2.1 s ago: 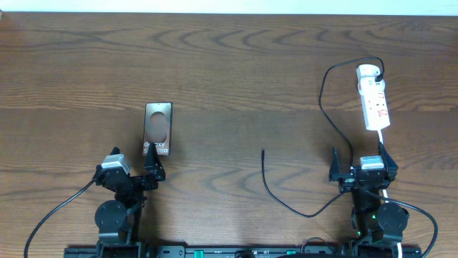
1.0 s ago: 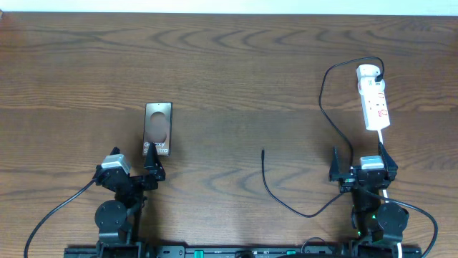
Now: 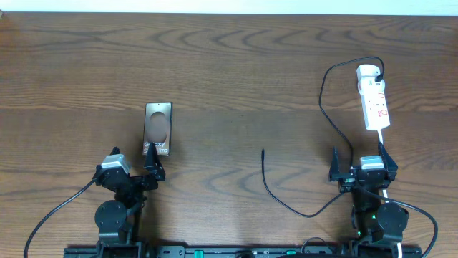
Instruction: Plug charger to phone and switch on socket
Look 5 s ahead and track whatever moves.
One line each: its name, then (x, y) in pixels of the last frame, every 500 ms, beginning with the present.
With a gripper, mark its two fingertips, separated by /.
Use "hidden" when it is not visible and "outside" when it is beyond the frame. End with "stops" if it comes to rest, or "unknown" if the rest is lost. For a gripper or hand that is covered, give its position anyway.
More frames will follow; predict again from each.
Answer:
robot's left gripper: (121, 148)/(154, 144) (122, 148)/(154, 144) (117, 135)/(152, 132) (122, 97)/(157, 94) (129, 101)/(162, 100) (139, 108)/(161, 108) (133, 111)/(167, 111) (136, 124)/(169, 124) (136, 129)/(168, 129) (140, 125)/(172, 125) (144, 124)/(175, 125)

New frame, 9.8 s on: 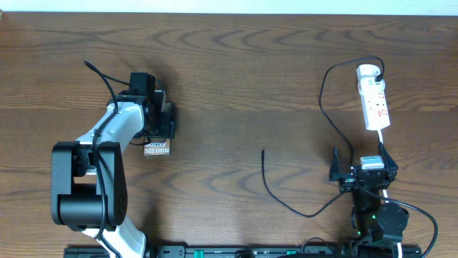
Galaxy smartphone: (158, 129) (158, 129) (158, 129) (158, 117) (156, 92) (149, 83) (156, 85) (164, 88) (160, 85) (155, 97) (149, 118)
robot's left gripper: (148, 130)/(172, 131) (148, 130)/(172, 131) (148, 130)/(172, 131) (149, 126)/(172, 127) (144, 94)/(170, 93) (145, 94)/(162, 76) (164, 97)/(156, 67) (171, 102)/(159, 70) (169, 100)/(157, 69) (152, 99)/(150, 72) (141, 129)/(148, 104)

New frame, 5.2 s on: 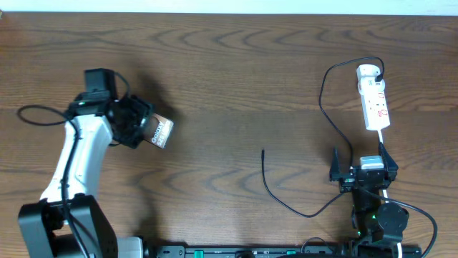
Galaxy smartphone: (147, 127) (150, 125) (153, 123) (154, 123) (155, 127) (165, 125) (169, 122) (174, 120) (176, 118) (178, 116) (181, 116)
robot's left gripper: (143, 134)/(154, 111) (147, 133)/(160, 111) (146, 130)/(159, 108) (146, 130)/(159, 108) (150, 136)/(157, 112) (162, 137)/(166, 112) (163, 129)/(166, 104) (172, 130)/(173, 104) (174, 130)/(174, 104) (178, 126)/(177, 101) (183, 127)/(182, 101)
robot's right gripper: (336, 148)/(378, 144) (336, 148)/(378, 143) (326, 144)/(365, 137) (301, 85)/(321, 79) (245, 90)/(249, 90) (211, 109)/(210, 105) (199, 102)/(208, 108) (190, 102)/(201, 108) (187, 106)/(198, 112) (182, 115)/(195, 121) (182, 116)/(194, 121)

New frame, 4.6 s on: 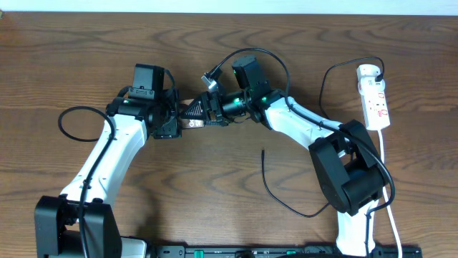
Galaxy smartphone: (179, 115) (182, 116) (185, 116) (186, 116) (186, 117) (186, 117) (186, 117) (186, 117) (186, 117) (186, 117) (200, 106)
robot's left gripper: (179, 127)/(178, 101) (184, 127)/(183, 101) (188, 128)/(187, 102) (188, 128)/(187, 102) (188, 129)/(187, 103) (188, 129)/(187, 103) (188, 129)/(187, 103) (188, 129)/(187, 103) (189, 114)/(189, 113) (189, 127)/(190, 96) (185, 114)/(187, 83)
robot's right gripper: (182, 115)/(195, 121) (183, 116)/(194, 120) (185, 117)/(193, 120) (186, 118)/(194, 120) (185, 119)/(193, 121) (186, 119)/(192, 120) (187, 119)/(190, 120) (189, 119)/(189, 119) (190, 119)/(190, 120) (190, 120)/(190, 120) (205, 108)/(205, 108)

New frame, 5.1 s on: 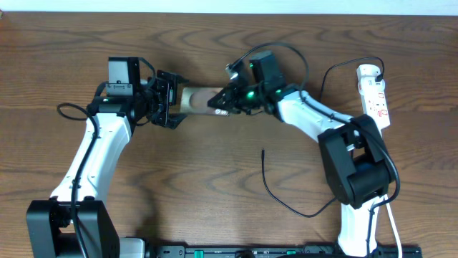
Galaxy smartphone: (206, 101) (215, 72) (205, 68) (196, 63) (192, 62) (188, 60) (185, 59) stops
robot's left gripper: (186, 110)/(189, 79) (185, 99)/(194, 72) (182, 77)/(191, 53) (177, 69)/(184, 43) (180, 65)/(178, 35) (180, 55)/(177, 32) (180, 50)/(179, 39) (180, 46)/(180, 45) stops
robot's right gripper: (211, 102)/(212, 102) (217, 73)/(217, 74) (208, 65)/(208, 65) (196, 64)/(196, 65) (187, 63)/(187, 63) (187, 62)/(187, 62) (185, 61)/(185, 62) (186, 59)/(186, 60) (186, 59)/(186, 60) (185, 58)/(185, 63) (185, 52)/(185, 70)

